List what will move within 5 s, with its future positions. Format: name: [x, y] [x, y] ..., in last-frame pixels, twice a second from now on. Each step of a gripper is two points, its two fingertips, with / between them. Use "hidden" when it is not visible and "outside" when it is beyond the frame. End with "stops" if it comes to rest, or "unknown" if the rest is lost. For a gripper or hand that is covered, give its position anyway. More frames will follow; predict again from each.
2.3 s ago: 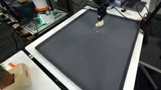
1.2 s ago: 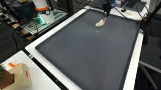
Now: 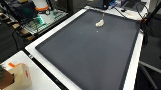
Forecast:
thin wooden stick: [104, 13] [104, 12] [103, 11] [104, 11] [106, 12] [107, 13] hidden hidden hidden hidden hidden
gripper: [105, 10]/[105, 10] [105, 8]/[105, 7] [105, 7]/[105, 7] [106, 9]/[106, 9] [107, 11]/[108, 10] [108, 12]/[109, 11] [108, 13]/[109, 12] [108, 15]/[108, 14] [107, 16]/[108, 15] [107, 18]/[108, 17] [107, 19]/[108, 18]

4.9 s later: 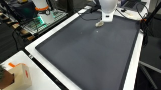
thin wooden stick: hidden hidden hidden hidden hidden [109, 17] [109, 16] [107, 15] [107, 13] [105, 11] [104, 11]
gripper: [107, 19]/[108, 18] [108, 19]/[109, 18] [108, 19]/[109, 18] [110, 18]/[112, 17] [111, 17]/[112, 16] [109, 15]/[111, 15] [109, 14]/[110, 13] [108, 12]/[109, 11] [107, 10]/[108, 9] [105, 8]/[106, 8] [105, 8]/[105, 7]

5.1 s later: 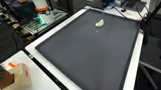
thin wooden stick: [104, 11] [103, 12] [102, 14] [102, 16] [102, 17] [102, 18] [102, 19] [102, 20] stops
gripper: [105, 8]/[105, 7] [104, 9]/[105, 8] [102, 12]/[103, 12] [103, 14]/[104, 13] [103, 15]/[104, 15] [103, 16]/[103, 16] [102, 17]/[103, 17] [102, 18]/[102, 17] stops

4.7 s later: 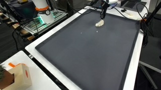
thin wooden stick: [102, 21] [102, 21] [103, 19] [104, 17] [104, 12] [104, 7] [103, 4] [103, 3] [104, 10] [102, 15] [99, 16]
gripper: [102, 19]/[102, 18] [102, 19]/[102, 18] [103, 18]/[103, 17] [104, 14]/[105, 13] [105, 9]/[106, 8] [105, 3]/[105, 3] outside outside [106, 6]/[107, 6] [103, 11]/[104, 11] [100, 12]/[101, 13]

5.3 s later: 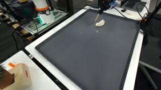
thin wooden stick: [97, 17] [96, 18] [96, 19] [97, 21] [98, 22] [100, 23] [102, 22] [104, 20] [105, 18] [105, 17] [105, 15]
gripper: [99, 13]/[100, 14] [98, 15]/[99, 15] [98, 16]/[99, 17] [99, 18]/[99, 19] [100, 19]/[100, 19] [102, 19]/[102, 20] [105, 19]/[105, 20] [106, 17]/[106, 18] [107, 15]/[107, 15] [108, 13]/[108, 13] [106, 11]/[107, 11]

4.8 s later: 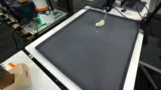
thin wooden stick: [105, 16] [105, 13] [105, 12] [107, 11] [109, 10] [109, 12] hidden hidden hidden hidden hidden
gripper: [107, 12]/[108, 12] [106, 10]/[107, 10] [107, 9]/[107, 9] [109, 7]/[110, 7] [110, 8]/[111, 7] [109, 11]/[110, 10] [109, 13]/[109, 12] [108, 15]/[109, 14] [107, 18]/[108, 17] [107, 19]/[108, 18] [107, 19]/[108, 18]

